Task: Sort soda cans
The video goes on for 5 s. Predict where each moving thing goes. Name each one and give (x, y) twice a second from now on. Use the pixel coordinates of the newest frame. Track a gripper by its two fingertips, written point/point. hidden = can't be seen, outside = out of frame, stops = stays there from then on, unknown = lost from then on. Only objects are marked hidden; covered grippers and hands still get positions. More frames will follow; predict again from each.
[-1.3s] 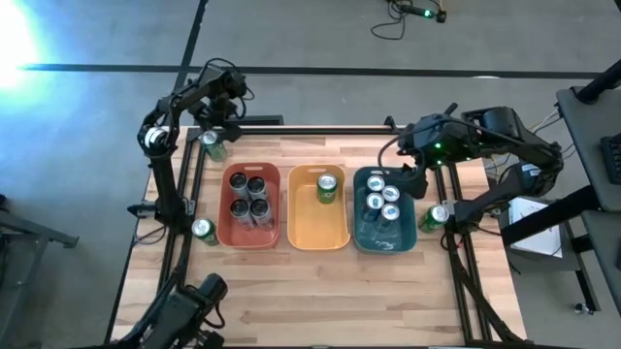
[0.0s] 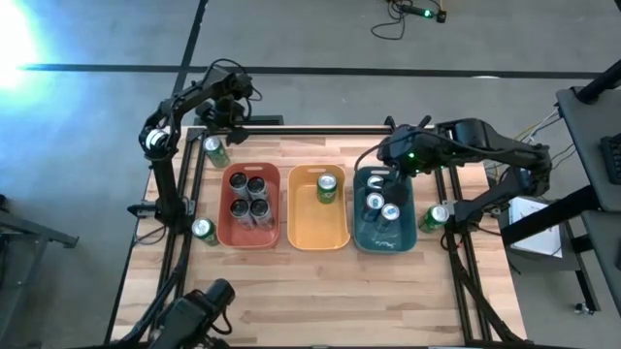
left gripper: (205, 139)/(231, 142) (202, 143)/(228, 147) (200, 148)/(225, 153) (198, 152)/(222, 158) (200, 153)/(224, 157) (200, 154)/(224, 158) (200, 155)/(224, 159) (203, 152)/(226, 156) (208, 149)/(231, 154) stops

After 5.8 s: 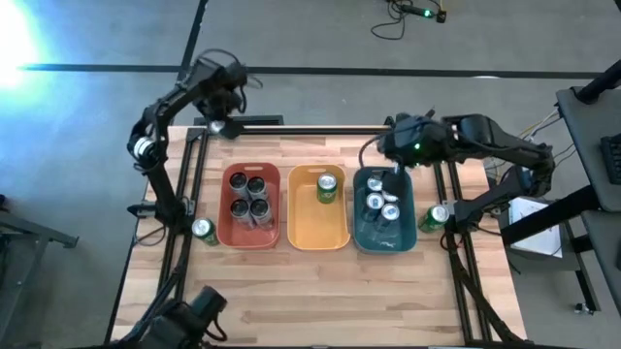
green soda can: (219, 125) (261, 105) (291, 143) (320, 182) (321, 198) (318, 207) (315, 202) (311, 197) (307, 194) stops
left gripper: (210, 125)/(231, 126) (255, 113)/(261, 97) (285, 153)/(291, 135) (315, 192)/(320, 174) (317, 207)/(321, 189) (315, 214)/(319, 197) (312, 209)/(316, 192) (309, 205)/(312, 187) (306, 205)/(310, 185) (306, 203)/(310, 181) (308, 199)/(312, 176)
right gripper: (386, 185)/(400, 188) (387, 174)/(401, 177) (404, 192)/(415, 199) (420, 209)/(429, 221) (414, 216)/(422, 229) (418, 212)/(426, 225) stops

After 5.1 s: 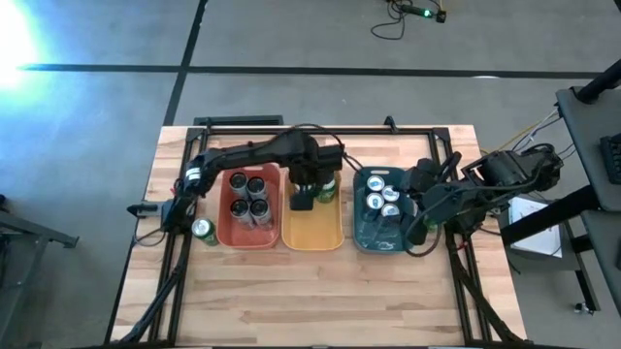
left gripper: (309, 198)/(312, 174) (291, 220)/(295, 195) (257, 228)/(263, 204) (220, 232)/(229, 210) (197, 235)/(208, 213) (198, 235)/(208, 213) (198, 235)/(209, 213) (199, 235)/(209, 213) stops
right gripper: (418, 212)/(426, 225) (404, 222)/(411, 235) (379, 221)/(385, 232) (352, 217)/(355, 226) (335, 215)/(337, 221) (336, 214)/(338, 219) (342, 212)/(343, 218) (337, 182)/(340, 186) (336, 174)/(340, 178) stops

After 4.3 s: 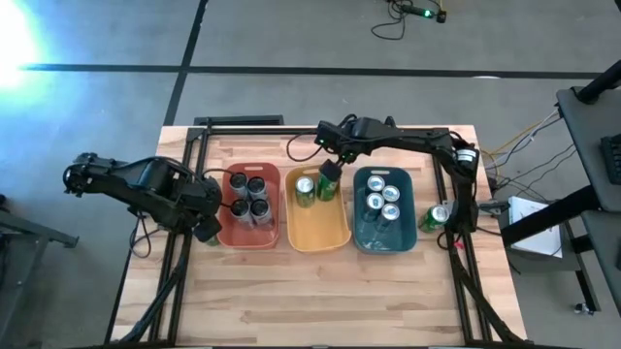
right gripper: (337, 173)/(341, 176) (338, 173)/(342, 177) (339, 174)/(343, 178) (340, 174)/(343, 178) (351, 199)/(355, 206) (351, 225)/(354, 232) (346, 236)/(349, 242) (341, 236)/(344, 241) (340, 236)/(343, 241) (345, 232)/(348, 239) (365, 222)/(368, 231)

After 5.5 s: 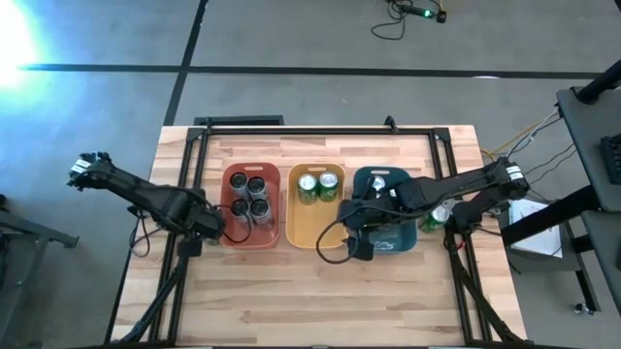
green soda can: (206, 232) (207, 233) (211, 238) (213, 244) (214, 249) (218, 264) (234, 270) (263, 249) (291, 229) (309, 215) (310, 214)
left gripper: (198, 241)/(213, 223) (201, 242)/(214, 225) (205, 246)/(218, 230) (206, 251)/(220, 236) (206, 255)/(221, 241) (210, 268)/(226, 255) (225, 273)/(240, 260) (256, 254)/(268, 240) (287, 236)/(297, 219) (306, 224)/(313, 207) (306, 224)/(314, 204)
right gripper: (363, 224)/(366, 233) (362, 225)/(365, 234) (362, 226)/(365, 235) (362, 226)/(365, 235) (363, 226)/(365, 235) (365, 224)/(368, 233) (370, 222)/(372, 231) (374, 221)/(377, 229) (379, 219)/(382, 228) stops

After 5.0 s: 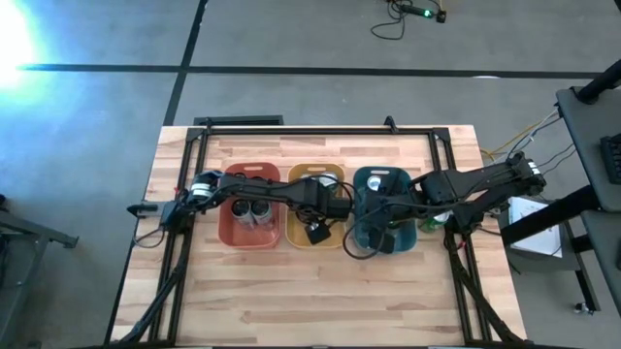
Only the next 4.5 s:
left gripper: (306, 224)/(314, 204) (306, 224)/(314, 202) (303, 219)/(310, 196) (295, 205)/(307, 188) (291, 194)/(306, 184) (300, 199)/(314, 192) stops
right gripper: (382, 219)/(385, 228) (392, 218)/(396, 230) (430, 205)/(436, 223) (433, 207)/(439, 227) (434, 209)/(442, 230) (431, 207)/(437, 229) stops

